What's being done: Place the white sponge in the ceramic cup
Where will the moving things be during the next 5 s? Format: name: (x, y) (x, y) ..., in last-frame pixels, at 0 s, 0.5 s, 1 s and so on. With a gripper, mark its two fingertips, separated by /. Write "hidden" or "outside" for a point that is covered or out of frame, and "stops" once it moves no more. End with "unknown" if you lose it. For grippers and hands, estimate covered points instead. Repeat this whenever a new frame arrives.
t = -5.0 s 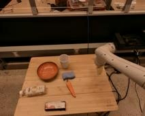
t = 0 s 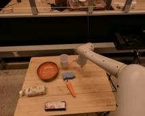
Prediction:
robot's right gripper: (82, 71)/(73, 62) (81, 72)/(72, 63) (82, 72)/(72, 63) (82, 72)/(72, 64) (83, 72)/(72, 64) (81, 74)/(73, 65) (79, 77)/(73, 66) (79, 77)/(73, 65) (76, 77)/(71, 66) (75, 78)/(71, 66) (75, 78)/(70, 67)

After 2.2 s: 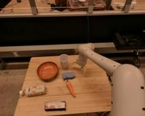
robot's right gripper: (83, 72)/(72, 64) (80, 75)/(73, 65) (79, 77)/(73, 66) (78, 77)/(72, 65) (76, 78)/(71, 66) (75, 78)/(71, 67) (74, 79)/(70, 67) (74, 79)/(70, 67) (74, 79)/(69, 68) (73, 79)/(69, 68) (73, 79)/(69, 69)

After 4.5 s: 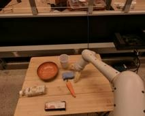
blue sponge: (68, 76) (69, 74) (69, 73) (69, 72) (69, 71) (69, 69) (69, 68) (69, 67) (68, 65) (67, 63) (66, 61)
robot's right gripper: (73, 79)/(69, 68) (73, 79)/(69, 69) (71, 76)/(69, 72) (71, 74)/(71, 73) (71, 73)/(71, 72) (72, 72)/(72, 71) (74, 68)/(73, 68) (72, 62)/(71, 62) (71, 60)/(71, 59) (70, 59)/(70, 59) (69, 58)/(69, 58)

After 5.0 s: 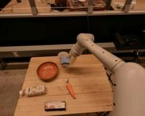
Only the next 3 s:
blue sponge: (66, 61) (67, 59) (70, 55) (68, 54) (66, 53) (62, 50) (63, 51)
robot's right gripper: (69, 58)/(69, 58) (71, 59)/(70, 55) (74, 52)/(74, 51) (72, 52)/(72, 51) (70, 52)/(70, 51) (65, 49)/(66, 48) (68, 50)/(68, 49)

